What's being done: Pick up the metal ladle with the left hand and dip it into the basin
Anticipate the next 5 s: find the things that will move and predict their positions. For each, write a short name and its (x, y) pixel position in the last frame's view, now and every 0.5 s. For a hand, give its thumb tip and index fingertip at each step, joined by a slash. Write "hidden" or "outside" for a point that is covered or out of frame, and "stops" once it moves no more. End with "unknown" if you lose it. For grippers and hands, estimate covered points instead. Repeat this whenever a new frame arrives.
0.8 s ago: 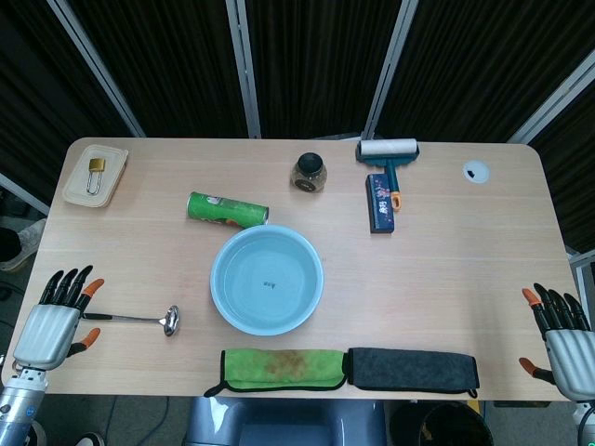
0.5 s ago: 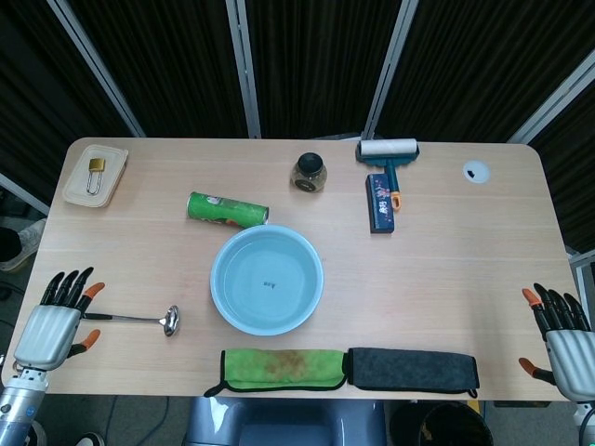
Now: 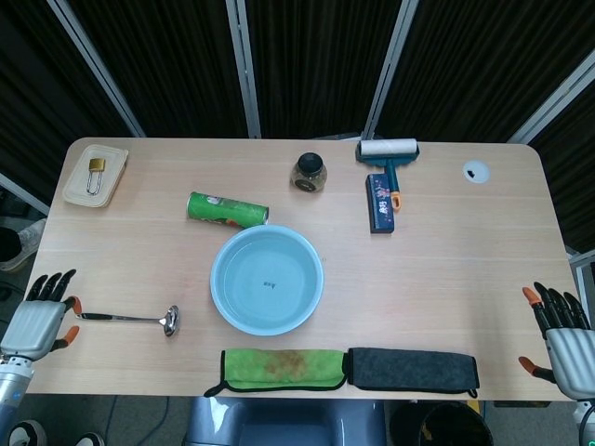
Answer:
metal ladle: (131, 320) (131, 320) (131, 320) (131, 320) (131, 320) (131, 321) (133, 326) (136, 330) (141, 335) (151, 341) (165, 343)
left robot hand: (77, 327)/(78, 312) (87, 320)/(89, 309) (93, 320)/(96, 308) (105, 320)/(107, 309) (117, 324)/(119, 312) (121, 324)/(123, 317) (123, 326)/(125, 320) (126, 331)/(128, 325) (131, 336)/(133, 330) (139, 341)/(141, 335) (150, 344)/(152, 337)
right robot hand: (520, 358)/(524, 289) (522, 356)/(529, 286) (526, 356)/(533, 285) (529, 356)/(537, 285) (531, 356)/(541, 285) (533, 355)/(543, 284) (533, 355)/(544, 285) stops

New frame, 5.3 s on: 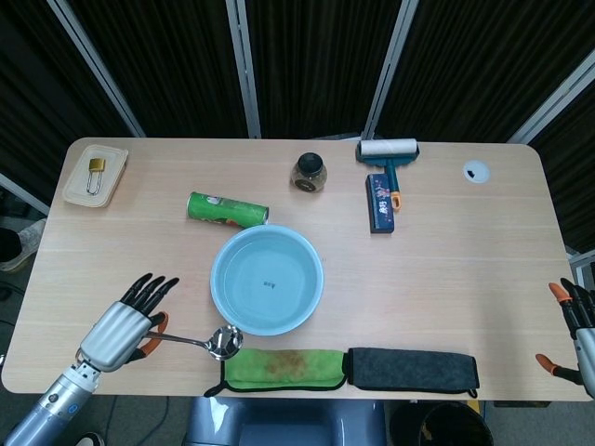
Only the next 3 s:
metal ladle: (177, 339) (192, 313) (214, 292) (232, 287) (234, 281) (233, 280) (227, 281)
left robot hand: (159, 339)/(161, 332) (170, 311)/(172, 305) (193, 289)/(195, 282) (212, 284)/(214, 278) (214, 279)/(215, 273) (213, 279)/(214, 273) (205, 280)/(207, 273)
right robot hand: (537, 355)/(550, 284) (541, 352)/(558, 281) (545, 348)/(563, 277) (548, 348)/(566, 276) (551, 348)/(572, 276) stops

